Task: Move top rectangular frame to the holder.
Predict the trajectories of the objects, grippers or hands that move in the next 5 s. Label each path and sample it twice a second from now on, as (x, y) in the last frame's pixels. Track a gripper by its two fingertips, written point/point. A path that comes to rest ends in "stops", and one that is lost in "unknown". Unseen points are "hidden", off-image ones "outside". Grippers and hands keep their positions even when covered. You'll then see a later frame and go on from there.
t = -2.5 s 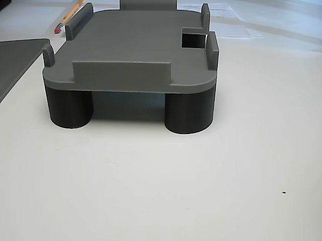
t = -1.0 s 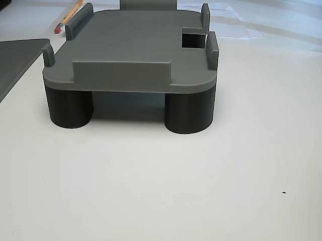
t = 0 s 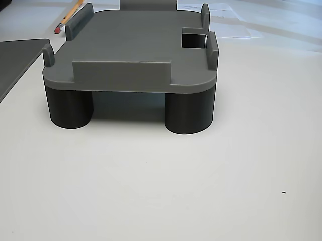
black rectangular frame with tan adhesive backing: hidden hidden hidden hidden hidden hidden hidden (148, 2) (144, 8) (141, 16) (139, 22)
black robot gripper: outside outside outside outside outside outside outside (69, 16)/(81, 13) (67, 24)/(79, 20) (63, 32)/(75, 29) (61, 38)/(73, 35)

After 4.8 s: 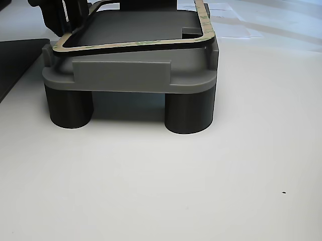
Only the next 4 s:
black rectangular frame with tan adhesive backing: (139, 21) (139, 23) (138, 25) (137, 26) (136, 26) (136, 31) (136, 37) stops
black robot gripper: (61, 37)/(73, 34) (61, 39)/(73, 36) (61, 41)/(73, 38) (61, 42)/(73, 39) (60, 42)/(72, 39) (51, 41)/(73, 38) (40, 41)/(75, 37) outside outside

